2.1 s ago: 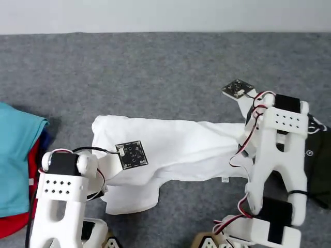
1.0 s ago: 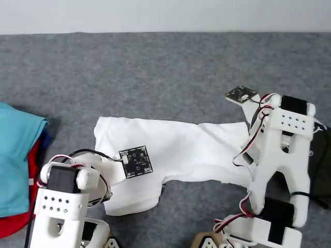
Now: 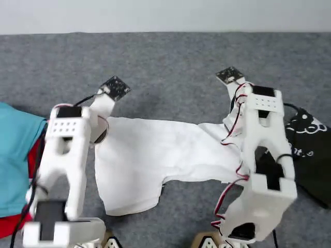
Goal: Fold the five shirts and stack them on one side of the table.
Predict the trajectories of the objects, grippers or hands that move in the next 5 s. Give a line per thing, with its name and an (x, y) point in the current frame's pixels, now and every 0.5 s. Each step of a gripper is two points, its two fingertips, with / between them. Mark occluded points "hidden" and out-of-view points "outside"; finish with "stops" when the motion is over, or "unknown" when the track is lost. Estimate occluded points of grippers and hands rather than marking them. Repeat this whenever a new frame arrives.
white T-shirt: (168, 159) (169, 156) (169, 156) (170, 154) (174, 151) (174, 150) (174, 150) (171, 146) stops
left gripper: (104, 137)/(92, 137) (104, 136)/(96, 133) (104, 132)/(100, 131) (107, 132)/(103, 131) (105, 122)/(95, 120) (113, 118)/(102, 115) (113, 117)/(109, 116) (102, 113)/(98, 112) (120, 101)/(109, 98) (113, 118)/(102, 115) (103, 127)/(92, 123)
right gripper: (237, 133)/(248, 128) (242, 122)/(247, 120) (244, 118)/(249, 116) (241, 120)/(246, 118) (244, 114)/(250, 112) (240, 126)/(251, 119) (244, 123)/(248, 121) (255, 125)/(260, 123) (249, 130)/(258, 123) (250, 160)/(260, 154) (255, 150)/(266, 144)

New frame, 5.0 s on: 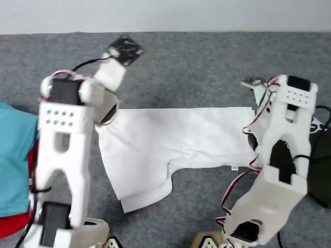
left gripper: (103, 127)/(92, 123) (49, 147)/(37, 147) (15, 163)/(4, 164) (12, 168)/(2, 169) stops
right gripper: (255, 150)/(266, 144) (207, 160)/(217, 153) (159, 185)/(168, 174) (143, 194)/(150, 182) (139, 196)/(147, 184) (136, 198)/(144, 187) (135, 200)/(142, 191) (134, 203)/(140, 194) (131, 207)/(137, 197) (133, 209)/(139, 198) (138, 207)/(142, 198)

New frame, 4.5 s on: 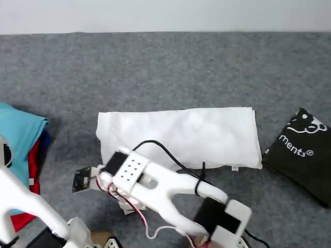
white T-shirt: (171, 147) (171, 147) (171, 147) (171, 148) (176, 141) stops
left gripper: (12, 168)/(2, 169) (13, 169)/(3, 170) (14, 169)/(4, 171) (15, 169)/(4, 171) (15, 169)/(4, 171) (15, 169)/(4, 171) (15, 169)/(5, 171) (18, 167)/(7, 169) (20, 166)/(9, 167) (23, 164)/(11, 166) (25, 162)/(14, 164)
right gripper: (133, 209)/(139, 198) (138, 207)/(142, 198) (143, 206)/(146, 197) (143, 203)/(144, 200) (139, 160)/(141, 157) (147, 141)/(151, 138) (156, 134)/(164, 128) (148, 135)/(157, 128) (140, 136)/(149, 129) (138, 138)/(147, 131) (144, 142)/(152, 134)

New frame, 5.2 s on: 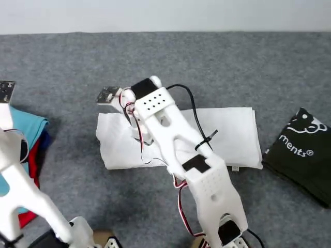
white T-shirt: (178, 139) (178, 139) (178, 139) (178, 139) (178, 139) (179, 139) (188, 139) (198, 138) (185, 136) (169, 136) (164, 137)
left gripper: (26, 162)/(15, 163) (38, 183)/(25, 185) (41, 187)/(29, 189) (45, 191)/(33, 193) (49, 195)/(36, 196) (49, 195)/(36, 196) (48, 195)/(36, 196) (48, 194)/(35, 195) stops
right gripper: (146, 144)/(155, 136) (179, 133)/(189, 127) (198, 135)/(210, 131) (217, 137)/(231, 134) (236, 138)/(252, 138) (240, 135)/(247, 135) (252, 131)/(256, 131) (253, 129)/(258, 129) (215, 116)/(219, 115) (170, 124)/(174, 123) (150, 124)/(154, 123)

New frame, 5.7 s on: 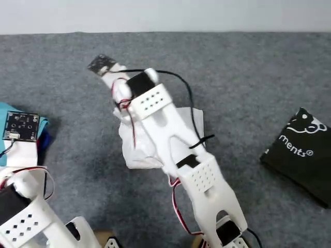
right gripper: (131, 122)/(135, 120) (132, 135)/(135, 132) (132, 147)/(135, 144) (126, 140)/(133, 136) (131, 148)/(138, 142) (131, 135)/(142, 129) (132, 145)/(142, 137) (132, 154)/(143, 146) (131, 164)/(143, 154) (139, 164)/(150, 154) (160, 160)/(172, 151)

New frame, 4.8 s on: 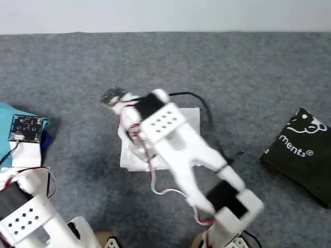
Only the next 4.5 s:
white T-shirt: (161, 138) (161, 138) (161, 138) (163, 139) (165, 144) (176, 135) (184, 128) stops
left gripper: (49, 193)/(37, 194) (51, 195)/(38, 196) (51, 195)/(38, 196) (51, 195)/(38, 196) (51, 195)/(38, 196) (51, 195)/(38, 196) (52, 195)/(39, 196) (53, 196)/(40, 197) (55, 195)/(43, 196) (59, 194)/(47, 195)
right gripper: (145, 162)/(157, 152) (182, 157)/(195, 149) (181, 150)/(209, 139) (188, 154)/(209, 149) (192, 161)/(200, 153) (209, 134)/(214, 130) (221, 112)/(229, 107) (226, 101)/(239, 97) (219, 107)/(235, 106) (202, 127)/(218, 127)

